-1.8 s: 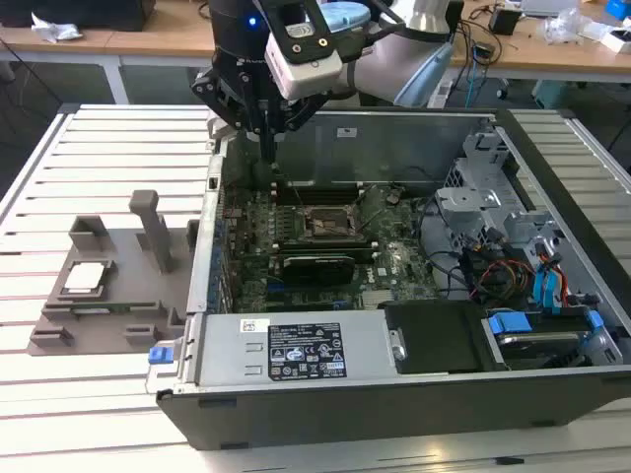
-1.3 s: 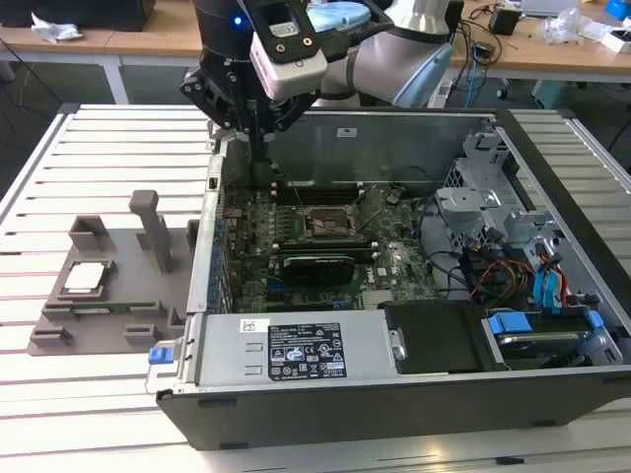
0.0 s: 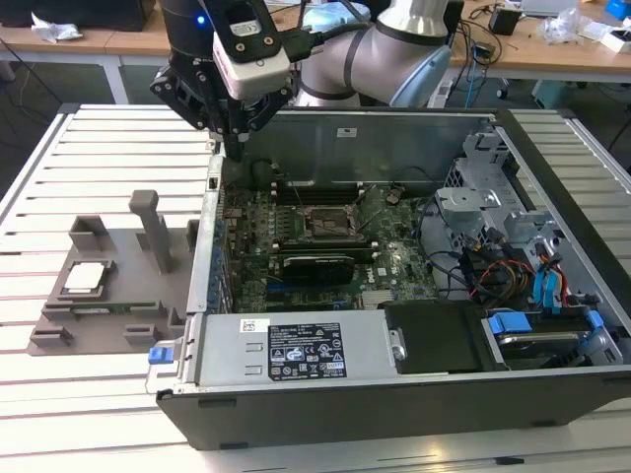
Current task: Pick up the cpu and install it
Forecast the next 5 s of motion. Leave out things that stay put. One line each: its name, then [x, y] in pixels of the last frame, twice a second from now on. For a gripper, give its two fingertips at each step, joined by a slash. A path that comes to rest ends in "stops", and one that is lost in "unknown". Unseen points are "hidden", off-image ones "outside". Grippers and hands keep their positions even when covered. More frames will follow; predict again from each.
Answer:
gripper: [239, 175]/[238, 175] [228, 175]/[227, 175] [221, 175]/[220, 175] [215, 175]/[214, 175] [209, 176]/[208, 176] [200, 176]/[199, 176] [194, 176]/[193, 176] [188, 176]/[188, 176] [183, 177]/[182, 177] [177, 177]/[177, 177] [173, 177]/[172, 177]

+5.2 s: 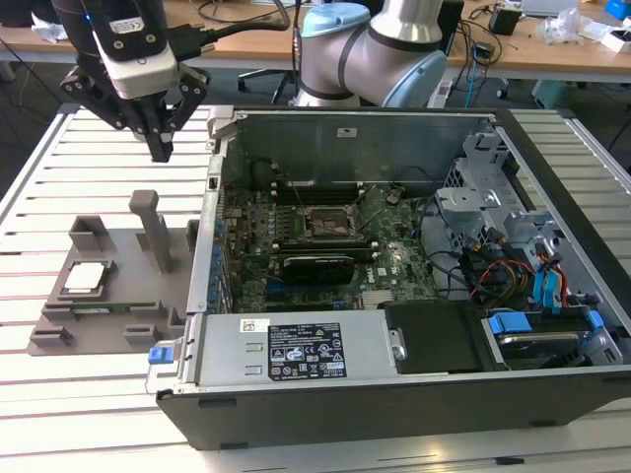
gripper: [170, 177]/[170, 177] [166, 177]/[165, 177] [162, 177]/[161, 177] [158, 177]/[157, 177] [152, 177]/[152, 177] [144, 178]/[143, 178] [133, 178]/[132, 178] [127, 179]/[126, 179] [116, 179]/[115, 179] [106, 179]/[105, 179] [95, 180]/[94, 180]

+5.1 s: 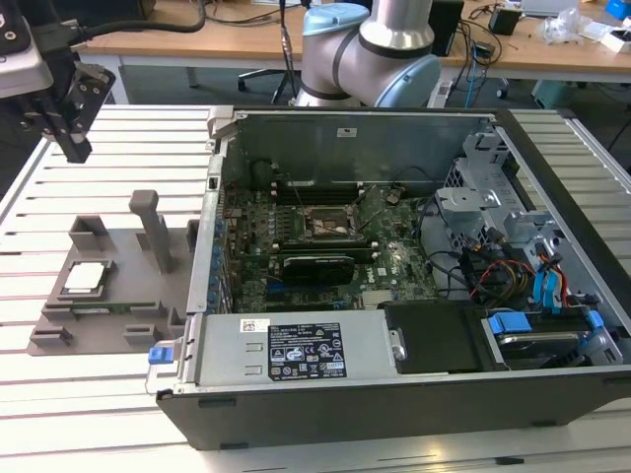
gripper: [92, 180]/[91, 180] [81, 180]/[81, 180] [68, 181]/[68, 180] [57, 181]/[57, 181] [56, 181]/[55, 181] [56, 181]/[55, 181] [55, 181]/[55, 181] [56, 181]/[54, 181] [69, 181]/[41, 180] [78, 179]/[28, 178] [82, 178]/[22, 177]

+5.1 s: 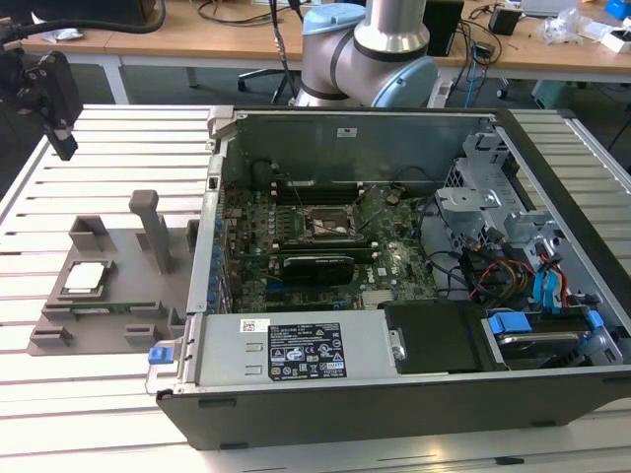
gripper: [81, 179]/[22, 178] [80, 183]/[21, 182] [79, 183]/[19, 182] [78, 185]/[18, 184] [78, 187]/[19, 186] [79, 188]/[20, 187] [79, 189]/[20, 188] stops

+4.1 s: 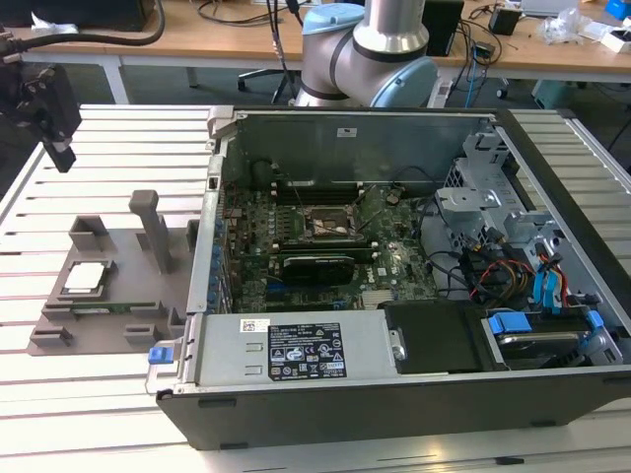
gripper: [80, 190]/[21, 189] [81, 191]/[22, 190] [82, 193]/[23, 192] [82, 193]/[24, 192] [82, 194]/[24, 194] [83, 196]/[25, 195] [84, 197]/[26, 196] [85, 199]/[28, 198] stops

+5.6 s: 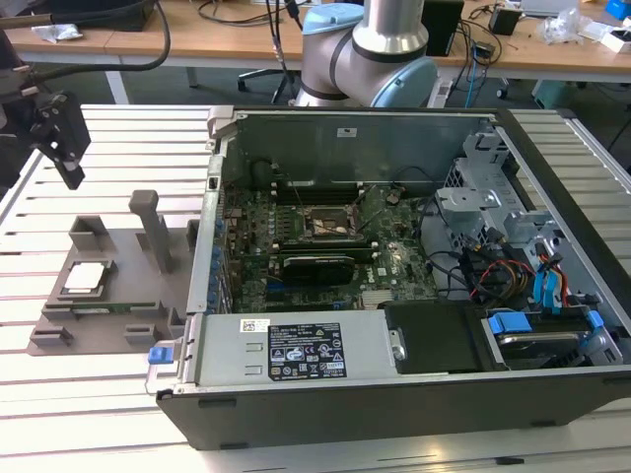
gripper: [88, 205]/[32, 204] [88, 206]/[32, 205] [89, 207]/[33, 206] [89, 207]/[34, 207] [90, 209]/[34, 208] [91, 210]/[35, 209] [91, 211]/[36, 210] [92, 212]/[37, 211] stops

